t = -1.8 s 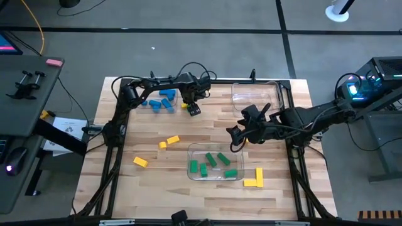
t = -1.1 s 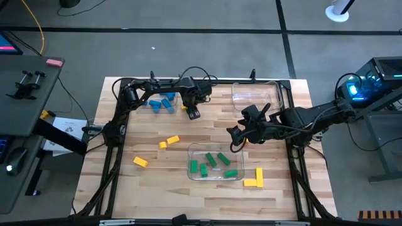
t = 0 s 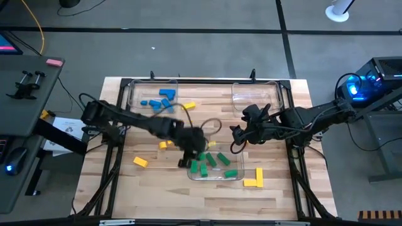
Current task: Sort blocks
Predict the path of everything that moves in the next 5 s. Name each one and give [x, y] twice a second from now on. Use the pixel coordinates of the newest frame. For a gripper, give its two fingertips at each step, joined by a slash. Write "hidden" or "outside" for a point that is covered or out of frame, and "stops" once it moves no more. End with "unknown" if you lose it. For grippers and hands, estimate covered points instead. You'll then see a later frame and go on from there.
yellow rectangular block: [173, 139] [173, 139] [173, 139] [173, 139] [173, 139] [176, 129] [190, 137] [202, 161] [210, 164] stops
robot's left gripper: [200, 152]/[199, 156] [206, 147]/[204, 155] [180, 130]/[180, 140] [169, 131]/[172, 140] [169, 136]/[171, 144] [168, 130]/[169, 133] [188, 145]/[188, 148] [202, 153]/[199, 161] [210, 153]/[206, 162] [214, 161]/[211, 169] [212, 160]/[209, 168]

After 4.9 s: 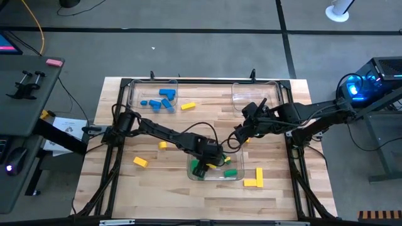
yellow rectangular block: [210, 164] [211, 164] [212, 164] [222, 134] [237, 100] hidden hidden [263, 97] stops
yellow rectangular block: [188, 106] [188, 106] [188, 106] [188, 106] [188, 106] [188, 106] [188, 106] [191, 104] [200, 98] [209, 93] [220, 93]
robot's left gripper: [213, 159]/[209, 167] [213, 158]/[210, 165] [211, 160]/[210, 163] [218, 140]/[217, 144] [236, 95]/[237, 98] [239, 86]/[244, 95] [198, 81]/[204, 90] [187, 99]/[189, 108] [186, 103]/[188, 112] [189, 109]/[189, 110] [224, 97]/[224, 98]
robot's right gripper: [235, 128]/[245, 119] [235, 127]/[245, 118] [235, 125]/[246, 117] [237, 121]/[249, 112] [243, 107]/[255, 101] stops

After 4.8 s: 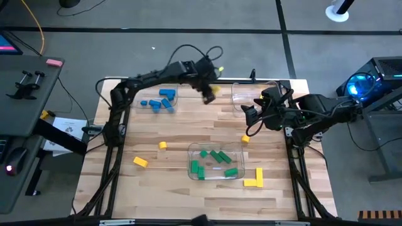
yellow rectangular block: [214, 90] [230, 97] [246, 105] hidden hidden hidden hidden hidden hidden hidden hidden
small yellow block: [163, 145] [163, 145] [163, 145] [163, 145] [163, 145] [163, 145] [166, 146] [202, 116] [240, 105] hidden [236, 97]
robot's left gripper: [209, 93]/[210, 94] [240, 102]/[240, 104] [245, 87]/[249, 96] [212, 110]/[213, 120] [165, 139]/[165, 150] [163, 139]/[164, 149] [163, 144]/[164, 148] [202, 114]/[203, 118] [240, 107]/[241, 111] [248, 92]/[250, 101] [211, 116]/[211, 125]
robot's right gripper: [242, 106]/[253, 101] [241, 109]/[253, 103] [240, 110]/[252, 104] [240, 112]/[251, 105] [237, 116]/[248, 109] [237, 116]/[249, 108] [237, 116]/[249, 108] [237, 110]/[250, 104] [231, 101]/[243, 97] stops

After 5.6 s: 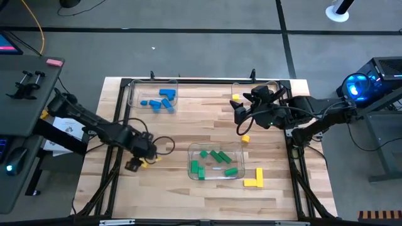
yellow rectangular block: [141, 162] [141, 162] [141, 162] hidden hidden hidden [256, 101] stops
robot's left gripper: [150, 152]/[145, 161] [143, 159]/[141, 170] [144, 157]/[141, 167] [146, 163]/[145, 167] [199, 118]/[199, 123] [242, 95]/[243, 99] [247, 83]/[249, 91] [215, 113]/[215, 121] [187, 107]/[188, 113] [186, 105]/[187, 110] [186, 103]/[187, 107]
robot's right gripper: [231, 101]/[243, 95] [231, 100]/[243, 94] [231, 98]/[243, 92] [232, 99]/[244, 93] [236, 101]/[247, 94] [237, 98]/[248, 94] [237, 97]/[249, 92] [242, 124]/[254, 116] [261, 174]/[275, 173] [254, 172]/[267, 173] [261, 169]/[265, 169]

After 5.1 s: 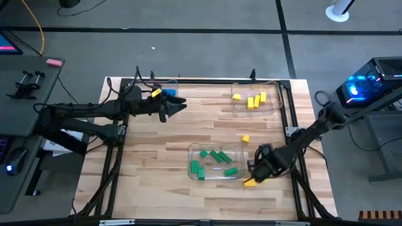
small green block: [203, 153] [203, 153] [203, 153] [203, 153] [202, 154] [198, 155] [197, 155] [197, 155] [194, 157] [192, 161] [192, 161]
long yellow block: [262, 175] hidden hidden [247, 94] stops
rounded yellow block: [246, 139] [246, 139] [246, 139] [246, 139] [245, 138] [244, 138] [235, 137] hidden hidden hidden [233, 135]
clear plastic container: [216, 161] [216, 161] [216, 161] [216, 161] [215, 161] [211, 162] [210, 163] [210, 163] [206, 166] [202, 170] [201, 171]
green rectangular block: [195, 166] [195, 166] [195, 166] [195, 166] [193, 167] [190, 168] [190, 168] [189, 169] [186, 170] [182, 173] [182, 173]
green rectangular block: [201, 173] [201, 173] [201, 173] [201, 173] [200, 174] [197, 174] [197, 175] [196, 175] [192, 177] [188, 180] [187, 180]
dark green block: [216, 156] [216, 156] [216, 156] [216, 156] [215, 157] [211, 157] [210, 158] [210, 158] [207, 160] [205, 164] [204, 165]
dark green block: [225, 157] [225, 157] [225, 157] [225, 157] [223, 157] [220, 157] [219, 158] [218, 157] [216, 160] [214, 165] [214, 166]
green cylinder block: [231, 171] [231, 171] [231, 171] [231, 171] [229, 172] [227, 172] [226, 172] [225, 171] [222, 175] [217, 182] [217, 184]
robot's right gripper: [261, 167]/[266, 166] [264, 107]/[269, 108] [253, 90]/[265, 91] [251, 124]/[260, 116] [245, 141]/[251, 131] [243, 144]/[247, 135] [243, 141]/[246, 135] [236, 142]/[238, 136] [224, 142]/[227, 137] [225, 138]/[227, 132] [231, 140]/[234, 134]

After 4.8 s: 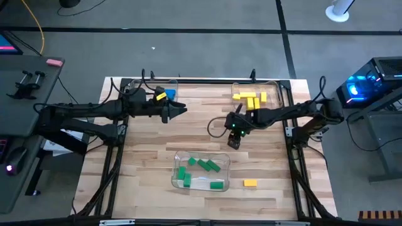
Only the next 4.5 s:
rounded yellow block: hidden [231, 136] [229, 138] [237, 127] [245, 116] [249, 110] stops
yellow rectangular block: [250, 183] [250, 183] [250, 183] [250, 183] [250, 183] [250, 183] [250, 183] hidden hidden [261, 100]
green cylinder block: [217, 185] [216, 181] [216, 177] stops
robot's right gripper: [228, 139]/[230, 133] [230, 141]/[232, 136] [228, 144]/[230, 139] [236, 119]/[238, 115] [250, 98]/[260, 97] [245, 150]/[250, 144] [251, 185]/[254, 174] [251, 189]/[253, 178] [255, 156]/[256, 151] [259, 97]/[264, 95]

